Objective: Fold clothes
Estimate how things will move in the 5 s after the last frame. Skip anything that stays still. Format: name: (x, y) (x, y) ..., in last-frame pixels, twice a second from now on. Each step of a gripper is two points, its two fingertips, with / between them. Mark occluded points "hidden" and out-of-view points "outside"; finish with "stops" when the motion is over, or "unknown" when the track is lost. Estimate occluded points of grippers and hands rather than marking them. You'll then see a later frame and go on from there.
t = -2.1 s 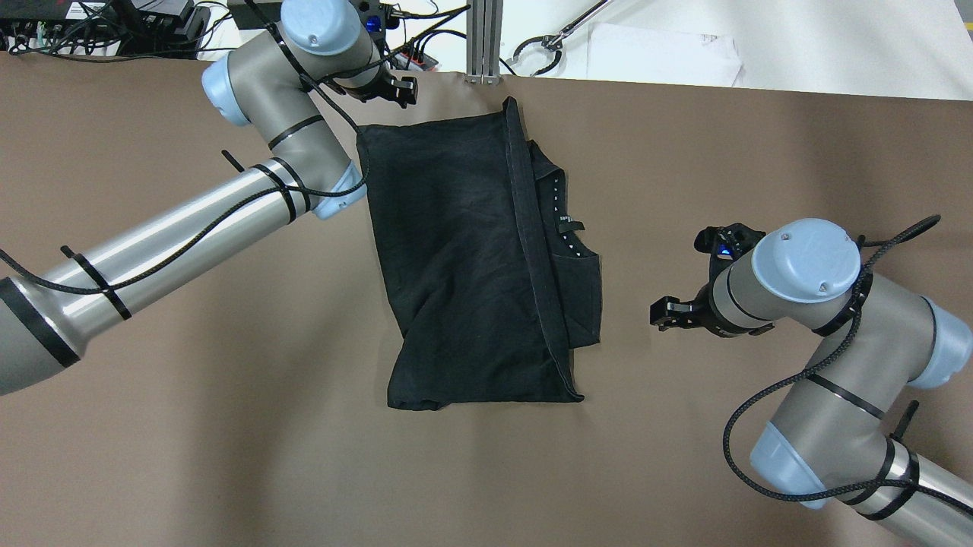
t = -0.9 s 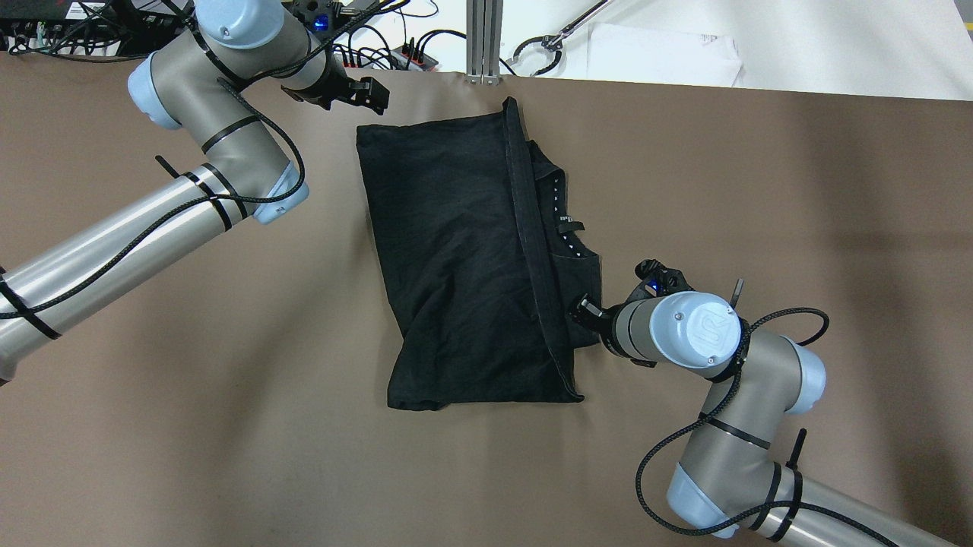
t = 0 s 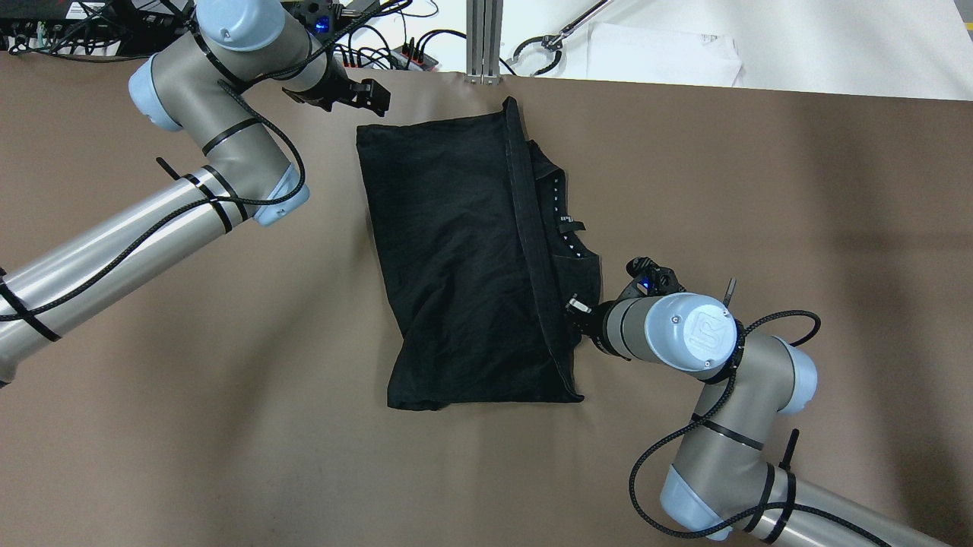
black garment: (476, 261) (476, 286) stops
robot's left gripper: (336, 110)/(384, 114) (339, 113)/(387, 118) (340, 115)/(388, 121) (336, 139)/(383, 145) (344, 154)/(390, 161) stops
robot's right gripper: (570, 336)/(571, 337) (571, 374)/(572, 375) (571, 368)/(595, 382) (560, 359)/(614, 373) (525, 372)/(583, 375) (499, 378)/(553, 373) (524, 391)/(575, 376) (562, 398)/(613, 380) (607, 401)/(659, 381) (573, 366)/(627, 348) (545, 360)/(598, 349)

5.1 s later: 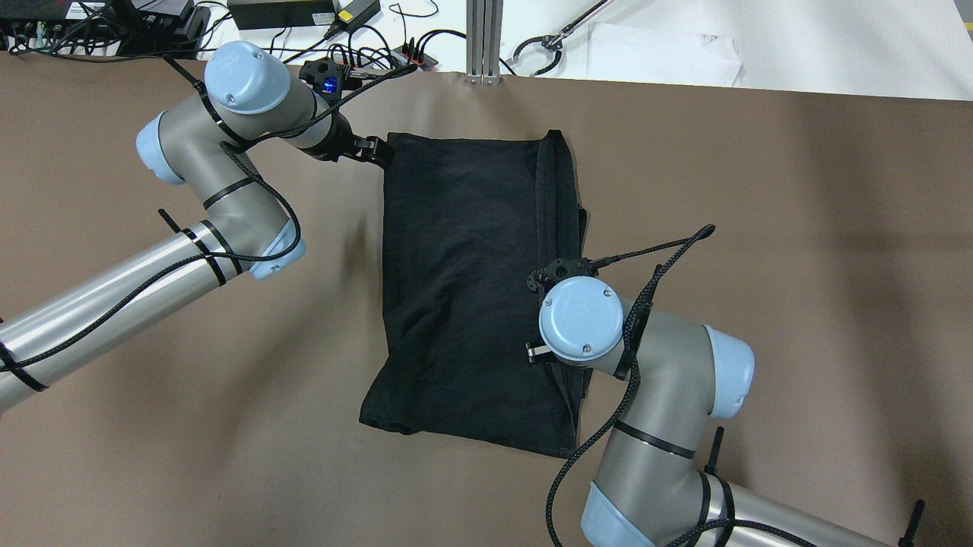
robot's right gripper: (542, 364)/(595, 354) (540, 380)/(578, 373) (546, 382)/(572, 377) (557, 381)/(563, 380) (584, 386)/(584, 386) (592, 392)/(607, 389) (571, 376)/(624, 366) (561, 320)/(611, 310) (573, 297)/(622, 286) (620, 283)/(670, 269) (601, 264)/(652, 253)

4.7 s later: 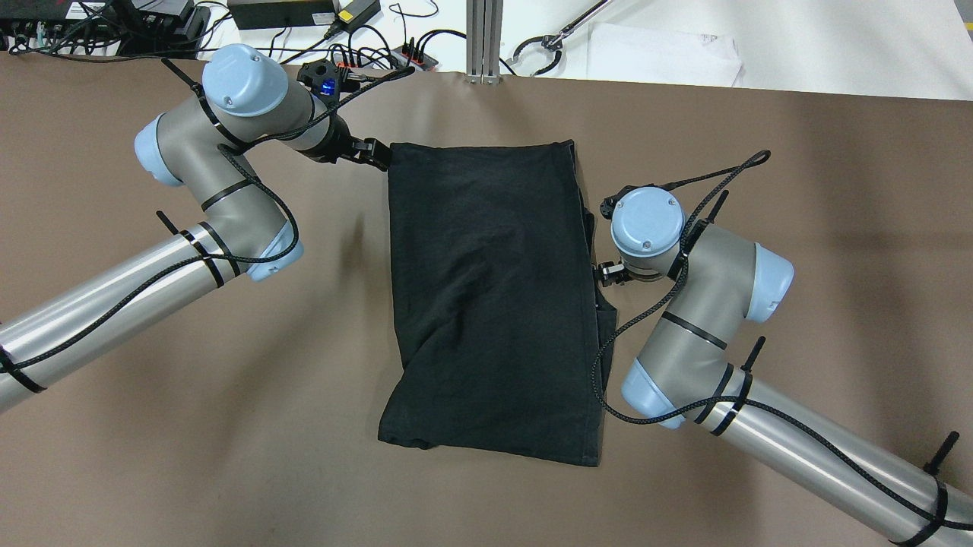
black garment: (493, 301) (493, 301) (493, 301) (493, 301) (493, 301) (493, 301) (485, 303) (455, 304) stops
robot's left gripper: (340, 160)/(386, 167) (340, 162)/(387, 169) (362, 229)/(409, 229) (385, 283)/(416, 282) (395, 298)/(405, 298) (401, 299)/(401, 299) (365, 286)/(366, 286) (348, 280)/(356, 280) (302, 301)/(342, 301) (303, 378)/(345, 381) (319, 403)/(337, 405)
robot's right gripper: (620, 277)/(670, 263) (583, 256)/(635, 251) (557, 235)/(607, 245) (561, 235)/(611, 247) (563, 236)/(614, 248) (562, 236)/(613, 247) (563, 236)/(614, 248) stops

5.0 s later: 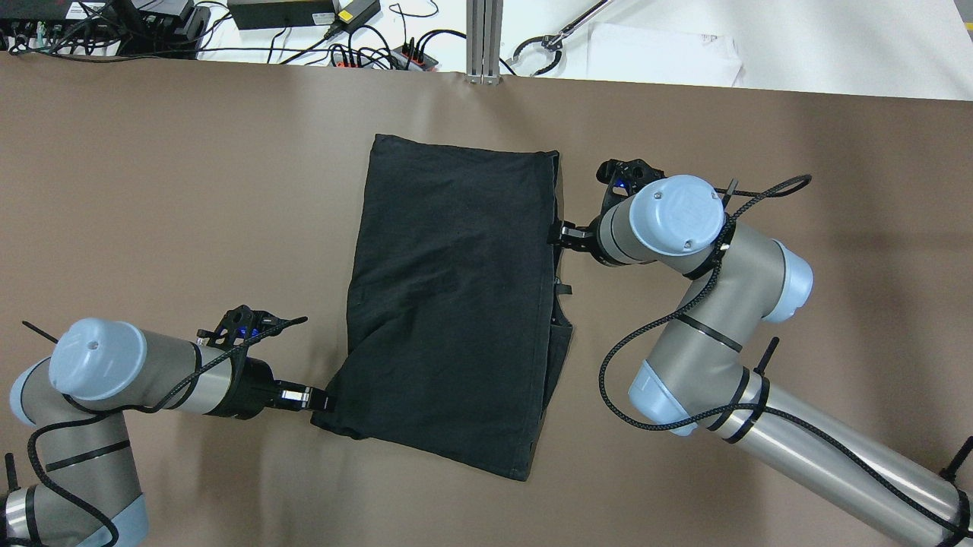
robot's left gripper: (318, 403)/(338, 405) (325, 406)/(327, 406) (315, 404)/(335, 407) (329, 405)/(335, 406) (336, 410)/(337, 410) (358, 451)/(359, 451) (356, 448)/(376, 451) (335, 424)/(378, 410) (345, 479)/(385, 459) (369, 481)/(388, 471) (356, 469)/(380, 456)

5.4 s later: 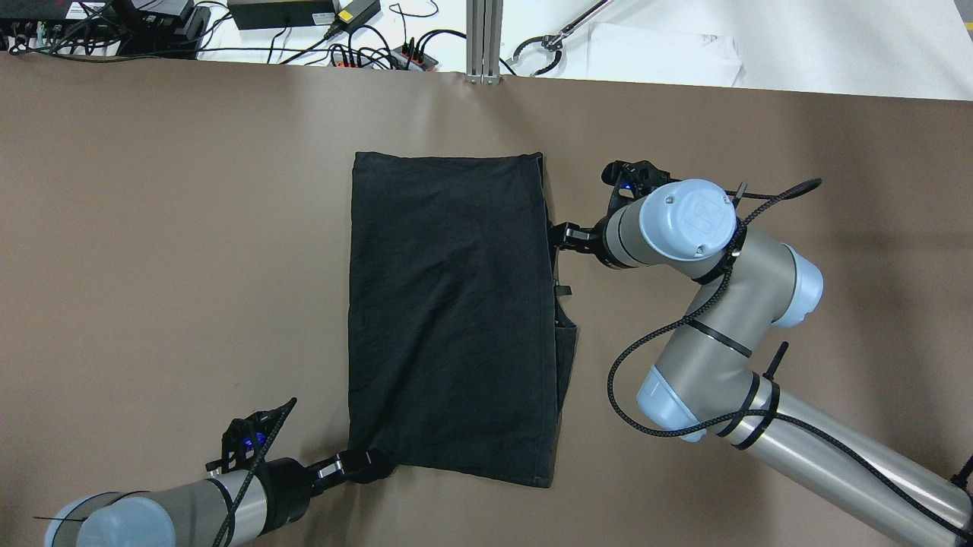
robot's left gripper: (351, 466)/(373, 454) (368, 460)/(369, 460) stops
robot's right gripper: (565, 245)/(616, 257) (568, 249)/(619, 261) (558, 297)/(607, 319) (535, 360)/(577, 389) (543, 389)/(582, 415) (545, 399)/(573, 420) (542, 400)/(571, 421) (538, 403)/(567, 424) (537, 407)/(563, 424) (542, 410)/(546, 413) (541, 408)/(544, 410)

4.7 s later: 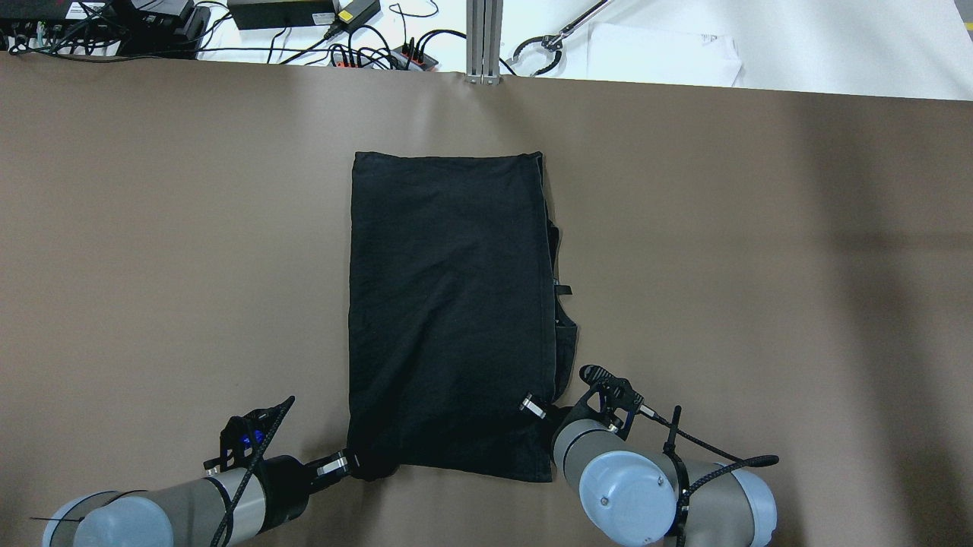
black garment: (455, 316) (458, 331) (471, 328) (483, 318) (482, 291) (482, 273) (485, 268) stops
robot's left gripper: (367, 459)/(368, 458) (376, 464)/(377, 464) (385, 426)/(386, 425) (399, 305)/(400, 305) (406, 225)/(408, 224) (416, 195)/(417, 194) (403, 194)/(409, 193) (391, 183)/(430, 175) (380, 185)/(431, 174) stops
robot's right gripper: (542, 407)/(545, 409) (540, 433)/(543, 435) (555, 451)/(558, 454) (563, 364)/(567, 366) (571, 288)/(574, 290) (557, 244)/(560, 246) (562, 231)/(565, 233) (544, 196)/(579, 216) (544, 191)/(582, 220) (545, 186)/(558, 198) (551, 189)/(551, 189)

